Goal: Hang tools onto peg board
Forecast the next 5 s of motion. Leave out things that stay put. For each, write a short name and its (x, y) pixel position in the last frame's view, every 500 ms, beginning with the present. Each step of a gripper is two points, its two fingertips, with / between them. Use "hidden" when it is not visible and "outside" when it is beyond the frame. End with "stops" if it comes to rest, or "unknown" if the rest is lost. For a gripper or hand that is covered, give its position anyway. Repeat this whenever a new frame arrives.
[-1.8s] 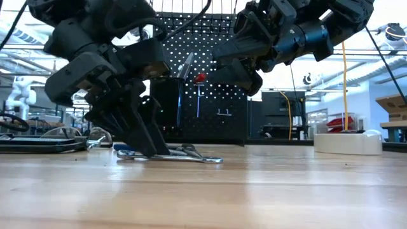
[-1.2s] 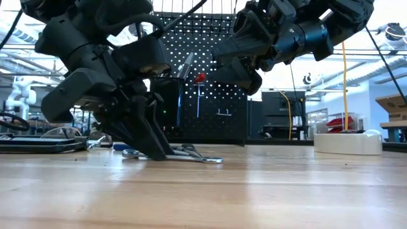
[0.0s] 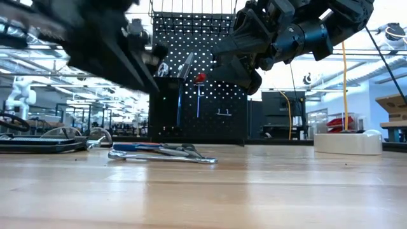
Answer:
robot's left gripper: (141, 92)/(141, 92) (132, 26)/(132, 26) (160, 33)/(159, 32) (186, 51)/(161, 31) (176, 60)/(159, 49) (167, 66)/(167, 66) (165, 47)/(165, 47) outside (125, 21)/(125, 21) (124, 53)/(124, 53) (128, 119)/(128, 119)
robot's right gripper: (210, 51)/(207, 74) (213, 56)/(209, 78) (211, 61)/(208, 80) (216, 73)/(213, 90) (218, 80)/(216, 95) (218, 80)/(216, 95) (219, 81)/(216, 96) (219, 81)/(216, 96) (217, 76)/(214, 93) stops

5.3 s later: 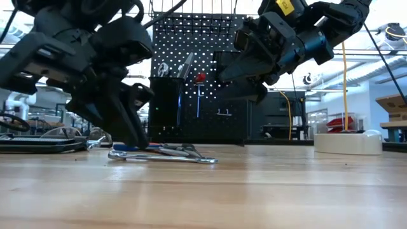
silver combination wrench: (163, 158) (163, 158) (162, 158) (153, 159) (153, 159) (153, 159) (153, 159) (155, 159) (160, 159) stops
robot's left gripper: (134, 145)/(133, 145) (148, 160)/(131, 165) (140, 188)/(139, 189) (141, 140)/(141, 140) (132, 90)/(132, 90) (98, 58)/(98, 58) (93, 58)/(93, 58) (85, 58)/(85, 58) (78, 66)/(78, 66) (84, 52)/(84, 52) (77, 53)/(77, 53)
robot's right gripper: (218, 78)/(216, 95) (220, 78)/(217, 95) (220, 77)/(217, 95) (223, 63)/(215, 83) (185, 80)/(182, 96) (120, 105)/(130, 113) (115, 122)/(130, 127) (134, 164)/(146, 158) (158, 170)/(159, 170) (146, 126)/(146, 126) (175, 148)/(180, 148)

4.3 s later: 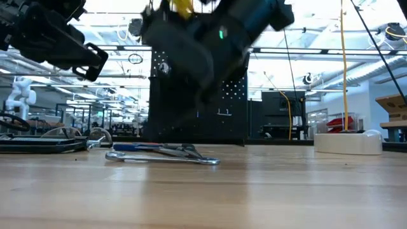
silver combination wrench: (163, 159) (163, 159) (163, 159) (163, 158) (162, 156) (162, 154) (162, 153) (162, 153) (163, 153) (169, 147) (172, 117)
robot's left gripper: (83, 54)/(83, 54) (83, 54)/(83, 54) (77, 54)/(77, 54) (90, 79)/(90, 79) (106, 136)/(106, 136) (105, 153)/(105, 153) (98, 165)/(98, 165) (97, 166)/(97, 166) (96, 167)/(96, 167) (102, 158)/(102, 158) (106, 69)/(106, 69)
robot's right gripper: (148, 134)/(148, 134) (143, 126)/(146, 127) (128, 114)/(141, 119) (138, 117)/(138, 117) (168, 129)/(168, 129) (171, 124)/(171, 124) (178, 124)/(183, 124) (169, 132)/(171, 130) (184, 169)/(185, 165) (184, 163)/(185, 163) (184, 119)/(185, 119)

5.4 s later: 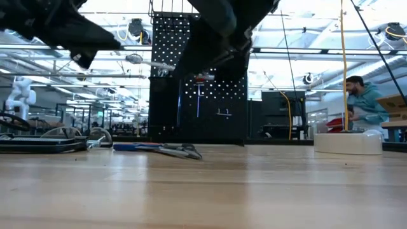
silver combination wrench: (170, 68) (150, 21) (142, 17) (144, 21) (147, 23) (147, 23) (150, 35) (158, 60) (163, 78) (163, 80) (168, 82)
robot's left gripper: (112, 37)/(112, 37) (107, 24)/(107, 23) (130, 26)/(125, 4) (149, 28)/(149, 7) (149, 31)/(149, 12) (148, 31)/(150, 13) (155, 39)/(157, 19) (165, 84)/(167, 64) (169, 80)/(169, 62) (169, 74)/(169, 74) (169, 73)/(169, 73)
robot's right gripper: (179, 75)/(181, 75) (155, 26)/(157, 26) (148, 28)/(150, 29) (150, 31)/(152, 32) (155, 32)/(157, 33) (155, 33)/(157, 33) (156, 37)/(158, 38) (167, 72)/(169, 72) (165, 84)/(167, 84) (164, 85)/(166, 86) (165, 87)/(168, 88)

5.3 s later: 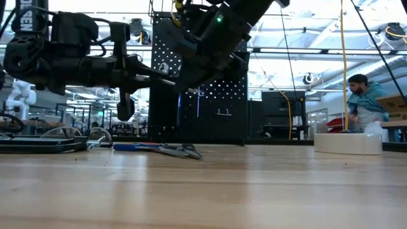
silver combination wrench: (175, 84) (190, 72) (186, 61) (176, 50) (188, 41) (177, 29) (177, 48) (176, 67) (175, 81) (173, 93) (173, 93)
robot's left gripper: (167, 75)/(167, 75) (153, 68)/(153, 68) (131, 23)/(131, 23) (153, 36)/(153, 36) (138, 19)/(138, 19) (131, 16)/(131, 16) (132, 22)/(132, 22) stops
robot's right gripper: (180, 90)/(183, 90) (193, 85)/(195, 85) (188, 70)/(190, 71) (178, 54)/(179, 55) (195, 48)/(196, 48) (171, 30)/(171, 28) (177, 60)/(176, 58) (183, 59)/(182, 58) (182, 64)/(177, 60) (180, 57)/(173, 48) (166, 34)/(167, 23)

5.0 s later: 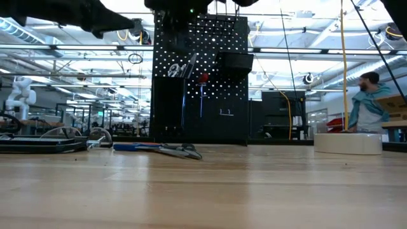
long silver wrench: hidden hidden hidden hidden hidden hidden hidden hidden (24, 160) (109, 74) (170, 19)
robot's left gripper: (132, 24)/(132, 24) (108, 37)/(108, 37) (88, 28)/(88, 28) (88, 51)/(88, 51) (71, 58)/(71, 58) (73, 45)/(73, 45) outside outside outside outside (112, 24)/(112, 24)
robot's right gripper: (166, 34)/(167, 23) (92, 12)/(100, 20) outside outside outside outside outside outside (25, 151)/(28, 150) (140, 69)/(141, 68) (193, 12)/(193, 12)

